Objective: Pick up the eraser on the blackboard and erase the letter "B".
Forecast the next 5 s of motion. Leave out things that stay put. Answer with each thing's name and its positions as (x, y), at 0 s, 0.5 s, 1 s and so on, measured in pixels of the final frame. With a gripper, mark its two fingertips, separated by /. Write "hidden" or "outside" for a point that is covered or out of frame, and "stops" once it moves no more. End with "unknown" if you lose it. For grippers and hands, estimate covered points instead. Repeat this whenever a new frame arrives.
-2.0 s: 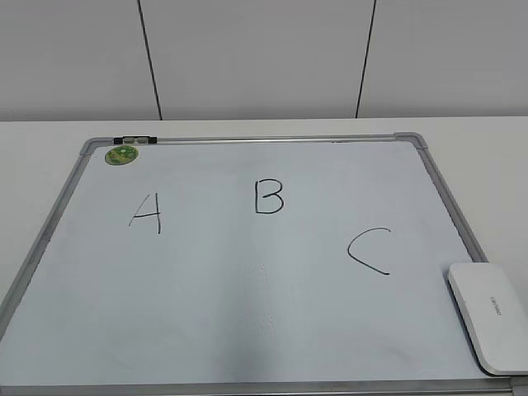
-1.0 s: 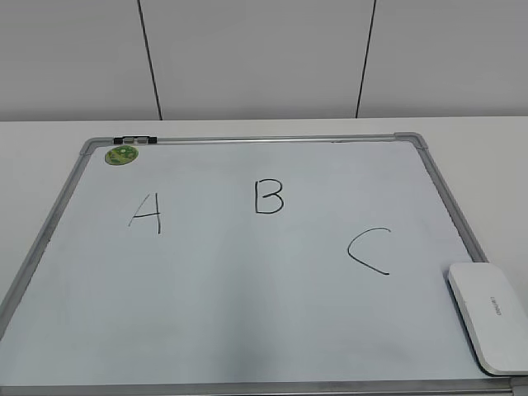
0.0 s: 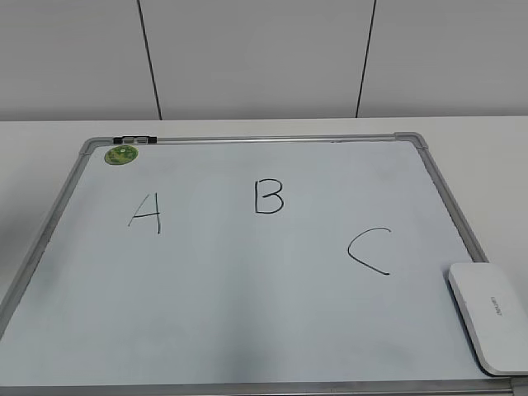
robot's left gripper: (2, 185)/(52, 184) (66, 185)/(96, 186) (81, 191)/(106, 191) (87, 208)/(106, 206) (94, 212)/(105, 210) (100, 211)/(102, 211) stops
robot's right gripper: outside outside outside outside outside outside outside outside outside (500, 311)/outside (475, 313)/outside

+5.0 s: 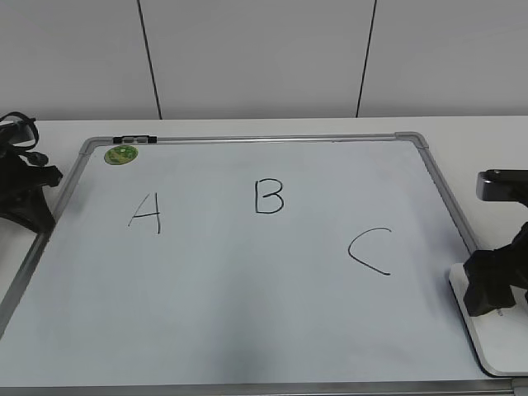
white board eraser: (493, 318) (493, 318) (489, 312) (427, 236) (360, 184) (307, 176) (294, 180) (263, 194) (237, 208) (256, 197) (294, 180)
robot's right gripper: (474, 312)/outside (466, 322)/(521, 320) (470, 323)/(519, 320) (414, 223)/(457, 214) (330, 190)/(366, 180) (280, 178)/(312, 172) (274, 186)/(304, 181) (245, 201)/(275, 190) (210, 219)/(241, 204) (236, 205)/(267, 194) (287, 184)/(317, 176)

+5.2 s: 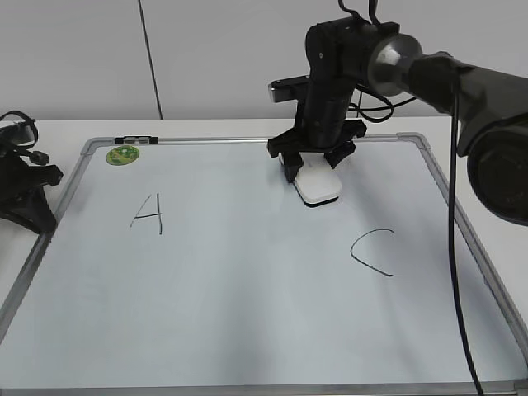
white board eraser: (310, 173) (349, 154) (401, 160) (460, 208) (452, 210) (448, 220) stops
robot's left gripper: (103, 214)/(105, 214) (103, 215)/(105, 215) (103, 214)/(105, 214) (103, 214)/(105, 214) (103, 214)/(105, 214) (102, 214)/(106, 214) (89, 186)/(117, 181) (38, 75)/(74, 71) outside outside outside
robot's right gripper: (296, 179)/(326, 171) (313, 129)/(345, 118) (385, 161)/(422, 153) (433, 208)/(474, 207) (425, 216)/(464, 216) (424, 208)/(469, 208) (453, 152)/(503, 147) (492, 104)/outside outside outside outside

